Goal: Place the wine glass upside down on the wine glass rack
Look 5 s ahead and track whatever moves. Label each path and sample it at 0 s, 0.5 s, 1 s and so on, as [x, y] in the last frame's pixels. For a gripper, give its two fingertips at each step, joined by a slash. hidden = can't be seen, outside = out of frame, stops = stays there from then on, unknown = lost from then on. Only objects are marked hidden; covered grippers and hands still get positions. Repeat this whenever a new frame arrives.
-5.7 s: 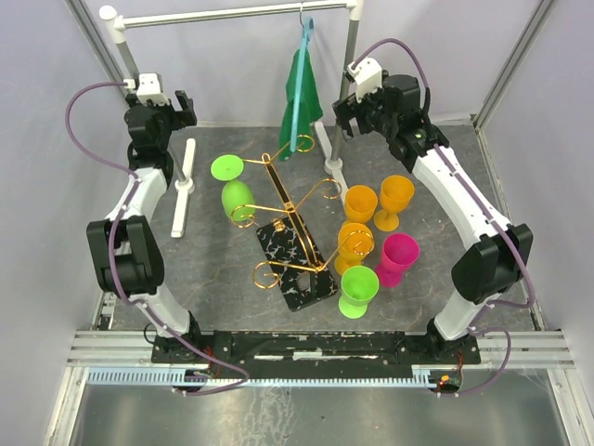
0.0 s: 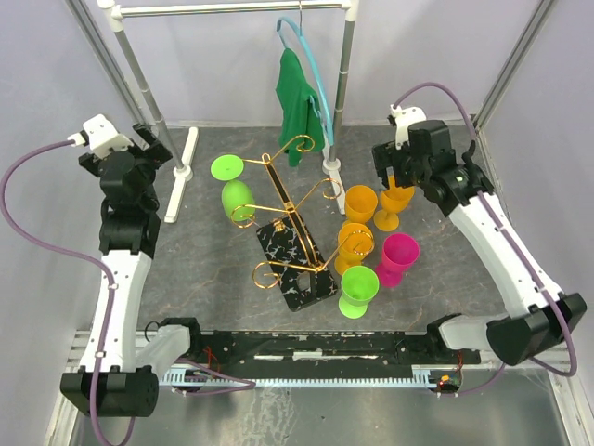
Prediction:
orange plastic wine glass: [394, 201] [394, 201] [394, 201] [395, 200] [421, 176] [469, 127] [389, 98] [313, 101] [255, 125] [229, 138] [220, 144]
robot's left gripper: [118, 153]/[152, 134] [144, 148]/[178, 135] [149, 155]/[182, 142] [153, 159]/[186, 147] [167, 155]/[197, 144] [194, 132]/[204, 107] [201, 112]/[192, 81] [206, 116]/[193, 87] [213, 125]/[198, 99] [218, 132]/[204, 108] [217, 130]/[208, 113]
robot's right gripper: [381, 175]/[414, 165] [379, 185]/[408, 178] [379, 188]/[395, 184] [379, 192]/[385, 191] [395, 185]/[395, 185] [444, 127]/[444, 127] [369, 105]/[369, 105] [299, 125]/[299, 125] [232, 163]/[232, 163] [218, 164]/[218, 164] [205, 175]/[205, 175]

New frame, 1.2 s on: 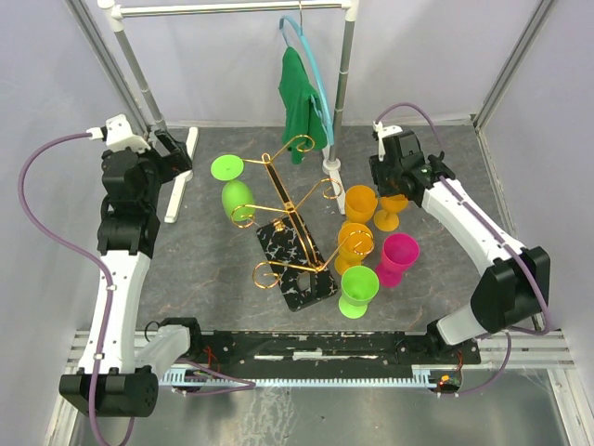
orange plastic wine glass: [394, 201] [396, 199] [439, 159] [435, 115] [355, 86] [282, 114] [237, 133] [224, 141] [219, 145] [221, 144] [221, 138]
robot's left gripper: [150, 157]/[183, 144] [157, 158]/[189, 147] [175, 147]/[199, 131] [199, 124]/[200, 95] [204, 112]/[192, 81] [209, 120]/[195, 93] [215, 128]/[200, 102] [217, 131]/[205, 109] [214, 126]/[210, 118] [211, 122]/[210, 120] [208, 108]/[208, 106]
robot's right gripper: [378, 189]/[391, 186] [384, 192]/[384, 192] [417, 160]/[417, 160] [422, 106]/[422, 106] [331, 109]/[331, 109] [264, 143]/[264, 143] [222, 161]/[222, 161] [210, 172]/[210, 172] [204, 177]/[204, 177] [207, 176]/[208, 176] [236, 203]/[259, 174]

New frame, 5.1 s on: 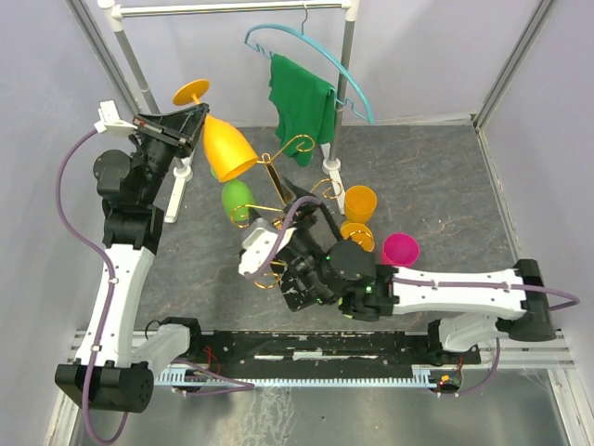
orange plastic wine glass: [221, 137] [218, 176] [220, 216] [222, 244] [222, 245] [219, 244] [218, 244] [218, 244] [217, 244] [221, 245] [225, 239]
gold glass rack with black marble base: [293, 232] [293, 232] [293, 232] [293, 232] [293, 232] [293, 232] [293, 230] [292, 223] [282, 213] stops
green plastic wine glass: [234, 189] [234, 189] [234, 189] [234, 189] [234, 189] [234, 189] [232, 188] [225, 184] [224, 164] [227, 160] [227, 160]
robot's left gripper: [206, 106]/[206, 105] [205, 136]/[206, 137] [222, 190]/[224, 191] [230, 214]/[231, 215] stops
robot's right gripper: [250, 204]/[277, 174] [310, 201]/[345, 177] [321, 201]/[358, 178] [322, 200]/[360, 177] [278, 193]/[311, 167] [264, 186]/[295, 167] [252, 172]/[280, 157] [244, 160]/[269, 149] [246, 142]/[272, 135] [252, 143]/[282, 134] [273, 133]/[307, 118]

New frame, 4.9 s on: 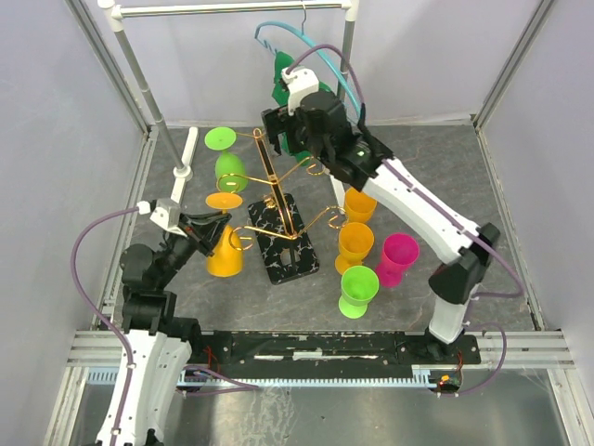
orange plastic wine glass: [225, 240] [233, 232] [249, 225] [245, 215] [239, 206] [231, 203] [234, 205] stops
robot's left gripper: [227, 212]/[229, 213] [229, 206]/[231, 207] [249, 203]/[251, 204] [241, 194]/[243, 195] [237, 183]/[239, 184] [216, 186]/[219, 186] [230, 192]/[235, 194] [211, 200]/[239, 205] [183, 211]/[213, 206] [154, 195]/[188, 180] [169, 176]/[207, 172]
robot's right gripper: [270, 134]/[302, 120] [287, 136]/[320, 120] [290, 137]/[323, 119] [291, 137]/[324, 119] [291, 138]/[324, 120] [292, 139]/[325, 121] [292, 140]/[325, 122] [292, 141]/[325, 122] [295, 144]/[327, 126] [312, 156]/[343, 138] [339, 179]/[372, 163]

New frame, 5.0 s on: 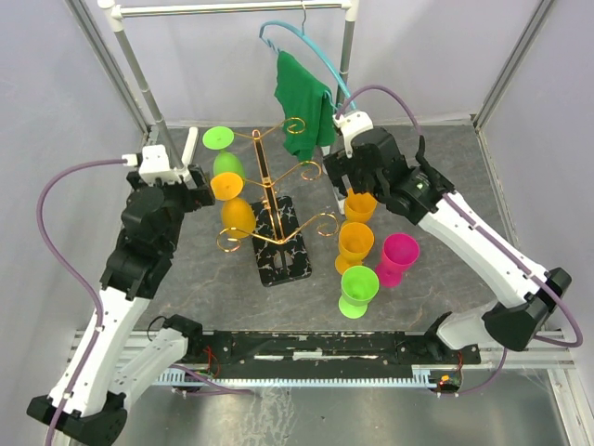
orange plastic wine glass: [358, 210] [358, 210] [358, 210] [358, 210] [358, 210] [358, 210] [378, 194] [410, 157] [408, 121] [398, 166] [380, 200]
robot's left gripper: [169, 177]/[207, 173] [201, 126]/[237, 130] [232, 119]/[264, 127] [234, 113]/[266, 122] [234, 112]/[267, 121] [236, 113]/[268, 122] [245, 116]/[275, 120] [255, 108]/[277, 97] [262, 103]/[268, 80] [260, 101]/[281, 97] [301, 132]/[321, 163]
robot's right gripper: [339, 179]/[372, 163] [352, 200]/[383, 188] [345, 205]/[373, 196] [350, 200]/[377, 194] [366, 197]/[386, 195] [366, 204]/[378, 202] [380, 200]/[380, 200] [441, 151]/[441, 151] [433, 109]/[433, 109] [424, 161]/[424, 161] [395, 196]/[395, 196]

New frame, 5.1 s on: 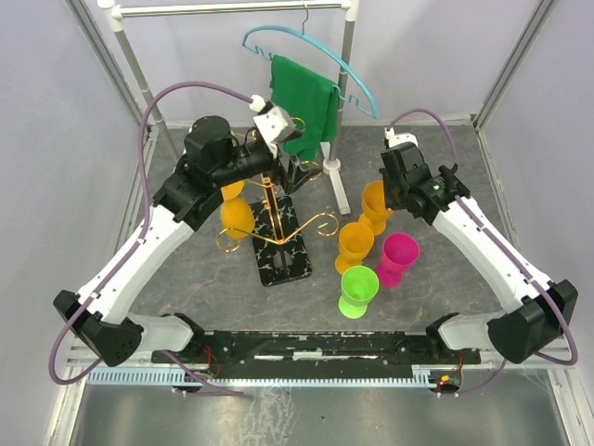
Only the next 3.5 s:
orange plastic wine glass: [377, 205] [372, 213] [373, 215] [375, 217] [376, 217] [377, 214] [379, 210] [381, 206]
robot's left gripper: [304, 136]/[323, 169] [343, 158]/[352, 198] [362, 183]/[367, 221] [368, 188]/[372, 220] [386, 200]/[387, 226] [384, 216]/[384, 233] [383, 221]/[383, 229] [386, 218]/[386, 218]
robot's right gripper: [395, 198]/[395, 198] [388, 206]/[388, 206] [391, 208]/[393, 208] [406, 193]/[416, 193] [450, 189]/[462, 191] [464, 199]/[476, 201] [466, 203]/[479, 205] [448, 204]/[460, 205]

